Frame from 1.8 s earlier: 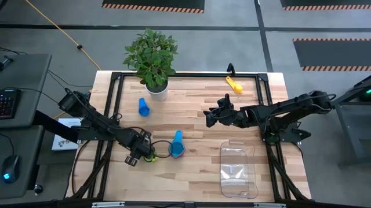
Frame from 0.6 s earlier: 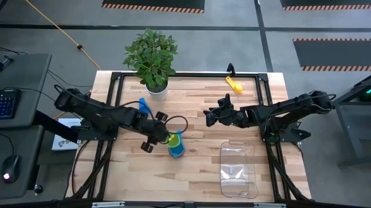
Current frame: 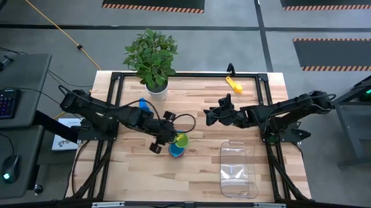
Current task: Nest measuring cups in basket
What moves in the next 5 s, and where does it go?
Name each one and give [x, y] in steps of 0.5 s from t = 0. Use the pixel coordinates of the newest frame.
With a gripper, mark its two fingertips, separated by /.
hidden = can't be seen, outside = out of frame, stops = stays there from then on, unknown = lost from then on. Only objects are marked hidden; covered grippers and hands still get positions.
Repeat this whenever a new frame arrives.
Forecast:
green measuring cup: [179, 138] [180, 143] [178, 144] [177, 145] [176, 146] [175, 148] [175, 148] [176, 147] [178, 144] stops
robot's left gripper: [175, 133]/[173, 139] [175, 135]/[172, 141] [173, 138]/[169, 143] [172, 139]/[168, 145] [171, 139]/[168, 145] [171, 140]/[167, 144] [172, 141]/[167, 145] [173, 139]/[169, 144] [174, 136]/[170, 141] stops

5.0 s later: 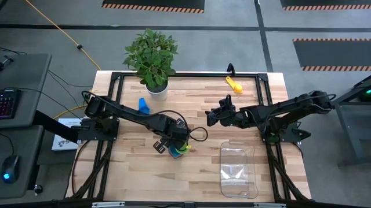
robot's left gripper: [176, 137]/[172, 141] [176, 137]/[172, 141] [171, 136]/[166, 141] [174, 136]/[169, 141] [169, 134]/[165, 139] [168, 127]/[167, 133] [159, 144]/[159, 144] [168, 140]/[168, 140] [174, 133]/[174, 133] [166, 124]/[166, 124] [144, 111]/[146, 115]

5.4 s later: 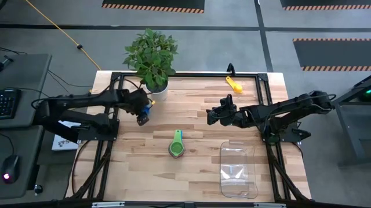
small blue measuring cup: [144, 108] hidden hidden hidden [153, 144] [163, 144] [173, 144] [180, 145] stops
robot's left gripper: [143, 110]/[147, 116] [143, 112]/[147, 118] [143, 114]/[144, 115] [145, 127]/[145, 128] [153, 144]/[153, 145] [168, 137]/[168, 137] [173, 148]/[173, 149] [174, 151]/[175, 154] [172, 144]/[173, 152] [159, 155]/[159, 155] [164, 148]/[164, 148]
robot's right gripper: [206, 110]/[212, 109] [206, 111]/[211, 109] [206, 110]/[211, 109] [206, 110]/[211, 109] [206, 110]/[212, 109] [208, 111]/[213, 109] [209, 111]/[215, 109] [210, 112]/[215, 109] [210, 112]/[216, 109] [206, 135]/[207, 133] [194, 145]/[194, 145]

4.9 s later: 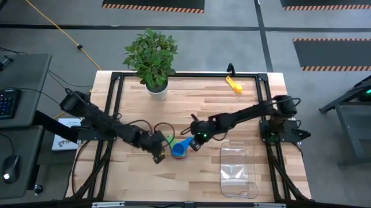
robot's left gripper: [161, 151]/[161, 151] [168, 140]/[168, 140] [175, 130]/[175, 130] [171, 127]/[171, 127] [170, 136]/[170, 136] [175, 137]/[175, 137] [167, 125]/[168, 125] [163, 120]/[163, 120] stops
robot's right gripper: [195, 143]/[195, 143] [189, 140]/[189, 140] [184, 133]/[184, 133] [184, 131]/[184, 131] [183, 132]/[183, 132] [182, 131]/[182, 131] [209, 109]/[209, 109] [235, 94]/[235, 94] [240, 88]/[240, 88] [229, 97]/[229, 97] [226, 101]/[226, 101]

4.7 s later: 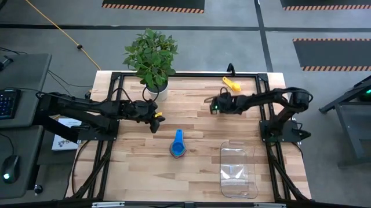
yellow measuring cup: [232, 85] [232, 85] [232, 85] [226, 87] [220, 101] [215, 120] [229, 118] [232, 117] hidden hidden hidden
robot's right gripper: [221, 107]/[221, 107] [234, 89]/[234, 89] [238, 86]/[238, 86] [231, 88]/[231, 88] [221, 106]/[221, 106] [220, 123]/[220, 123] [228, 105]/[228, 105] [229, 122]/[230, 121] [225, 127]/[231, 126] [226, 129]/[232, 130] [224, 126]/[230, 128]

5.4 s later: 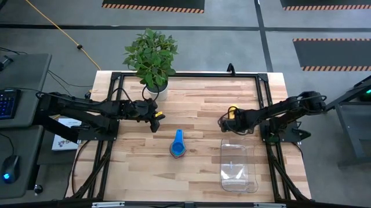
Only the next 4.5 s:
yellow measuring cup: [232, 116] [232, 114] [231, 114] [231, 113] [233, 109] [215, 111] [192, 114] [184, 121] [184, 121] [180, 120]
robot's left gripper: [165, 117]/[165, 117] [165, 117]/[165, 117] [165, 117]/[165, 117] [165, 117]/[165, 117] [169, 116]/[169, 116] [170, 113]/[170, 114] [177, 104]/[178, 114] [182, 104]/[182, 114] [183, 111]/[183, 112] [177, 110]/[177, 111]
robot's right gripper: [228, 126]/[234, 127] [227, 125]/[233, 126] [228, 121]/[234, 123] [232, 122]/[236, 124] [234, 121]/[237, 121] [222, 119]/[225, 118] [198, 126]/[200, 125] [191, 136]/[193, 135] [190, 137]/[193, 136] [197, 130]/[200, 128]

